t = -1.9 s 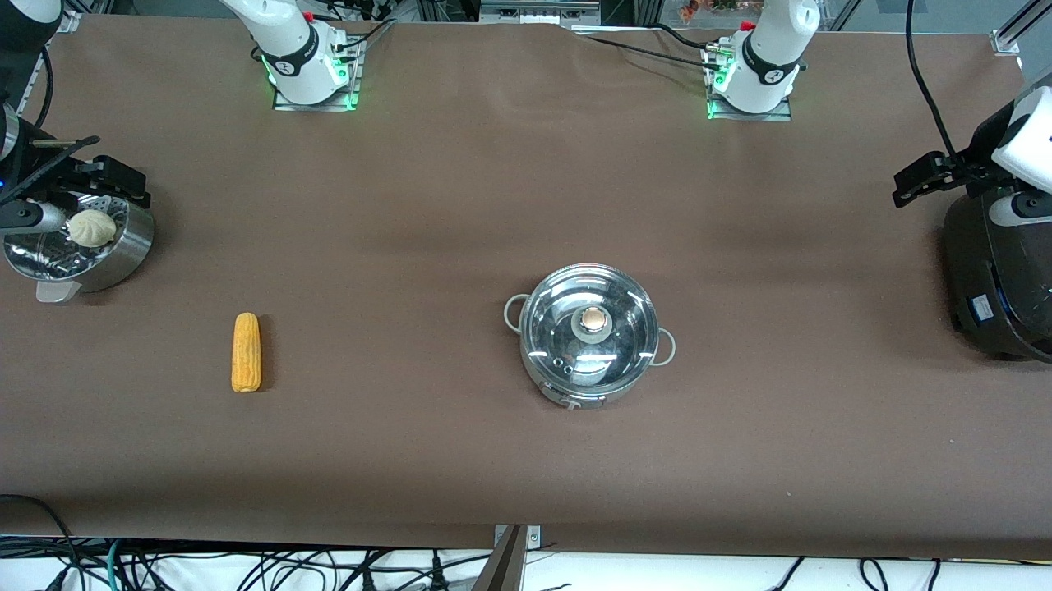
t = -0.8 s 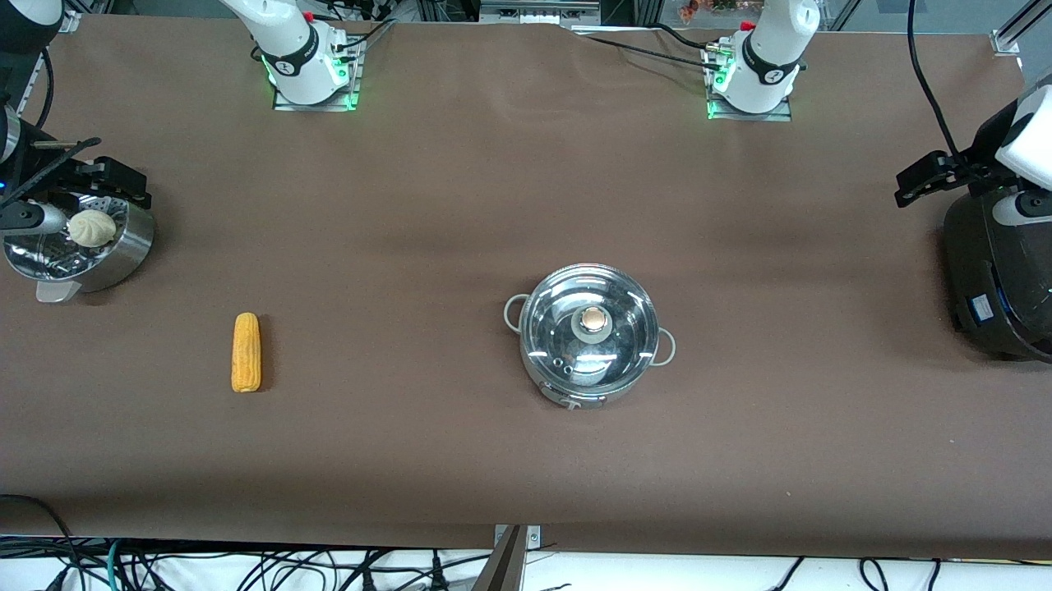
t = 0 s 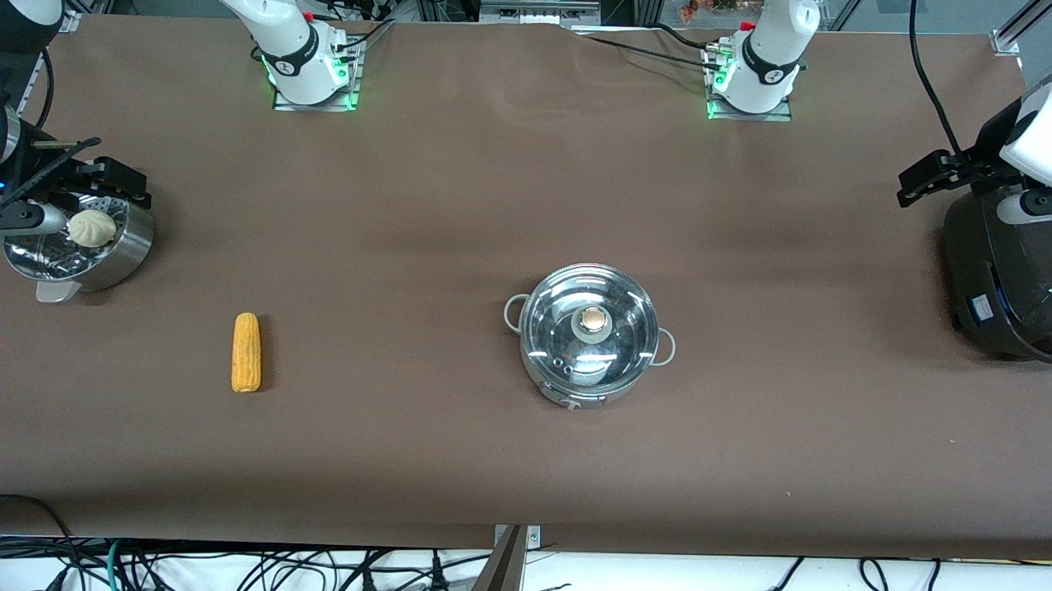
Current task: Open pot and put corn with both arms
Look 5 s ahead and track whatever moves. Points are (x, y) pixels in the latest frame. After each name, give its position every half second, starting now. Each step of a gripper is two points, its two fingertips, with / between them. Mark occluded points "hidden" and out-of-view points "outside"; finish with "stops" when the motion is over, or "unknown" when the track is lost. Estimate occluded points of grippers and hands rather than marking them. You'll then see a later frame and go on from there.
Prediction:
robot's left gripper: (903, 199)/(972, 191) (903, 199)/(972, 191) (904, 199)/(973, 191) (904, 199)/(973, 191) (904, 199)/(973, 191) (862, 203)/(927, 200) (781, 229)/(838, 230) (645, 268)/(699, 264) (579, 304)/(630, 295) (570, 322)/(620, 314) (568, 325)/(616, 317)
robot's right gripper: (79, 206)/(146, 203) (79, 206)/(146, 203) (84, 213)/(150, 210) (106, 237)/(168, 234) (125, 273)/(183, 269) (166, 327)/(219, 321) (197, 360)/(245, 354) (219, 366)/(264, 359) (223, 359)/(267, 352) (234, 356)/(254, 352) (232, 353)/(251, 349)

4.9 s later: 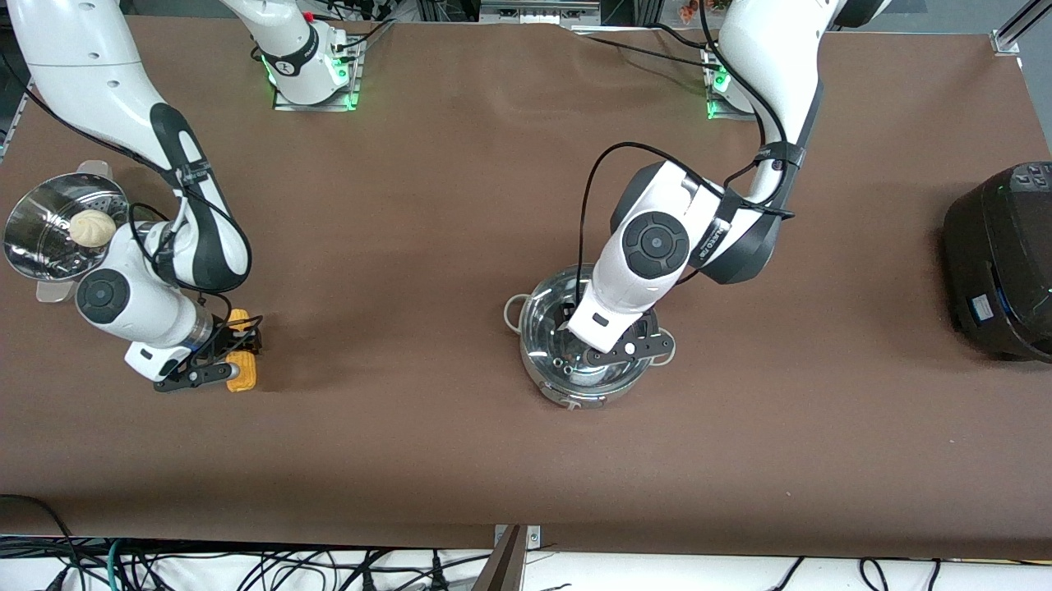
yellow corn cob: (242, 350) (235, 348) (227, 346) (241, 341) (278, 331) (395, 302) (488, 294) (542, 304) (579, 313) (588, 319) (587, 323)
glass pot lid with knob: (590, 325) (590, 326) (590, 326) (629, 328) (714, 332) (788, 336) (810, 338) (804, 337) stops
robot's left gripper: (570, 324)/(618, 316) (567, 324)/(612, 317) (577, 324)/(603, 320) (592, 317)/(619, 313) (700, 326)/(730, 324) (786, 331)/(812, 334) (809, 328)/(832, 332) (798, 329)/(820, 332) (807, 329)/(850, 334) (835, 296)/(884, 302) (884, 252)/(942, 260)
robot's right gripper: (233, 354)/(253, 349) (233, 352)/(249, 349) (227, 351)/(243, 348) (215, 343)/(232, 339) (253, 337)/(270, 334) (390, 303)/(409, 302) (500, 299)/(519, 298) (558, 306)/(576, 305) (577, 311)/(594, 310) (586, 322)/(603, 320) (586, 329)/(599, 328)

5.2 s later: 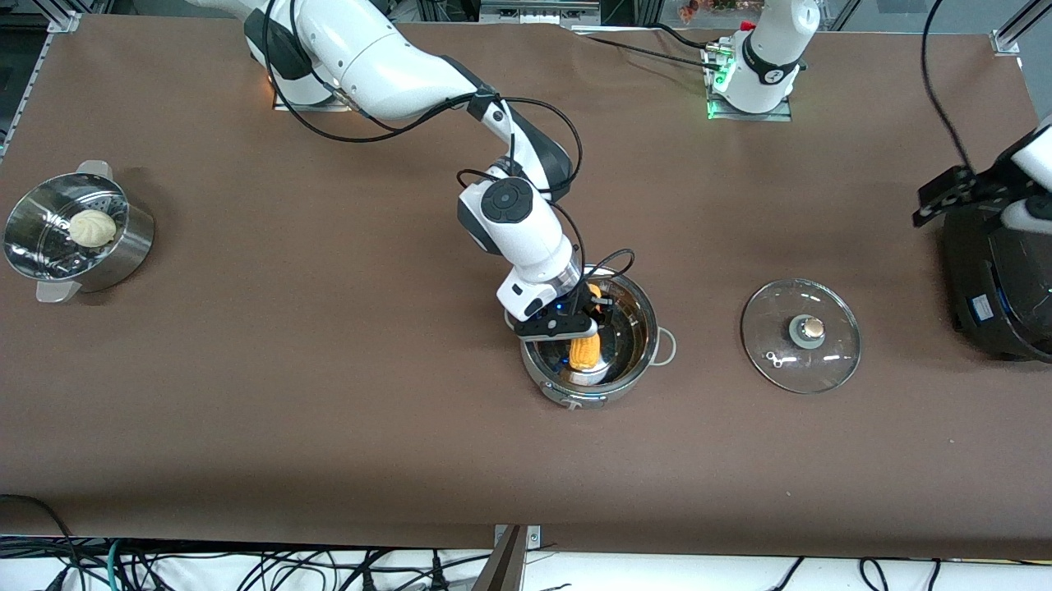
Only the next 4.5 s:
robot's left gripper: (917, 222)/(980, 231) (947, 175)/(1015, 179) (929, 181)/(997, 185) stops
robot's right gripper: (584, 333)/(598, 332) (574, 333)/(608, 330) (559, 322)/(608, 320) (437, 323)/(494, 319) (238, 319)/(296, 328) (93, 286)/(154, 303) (68, 203)/(129, 219) (76, 173)/(142, 180) (83, 188)/(146, 194) (82, 198)/(146, 203)

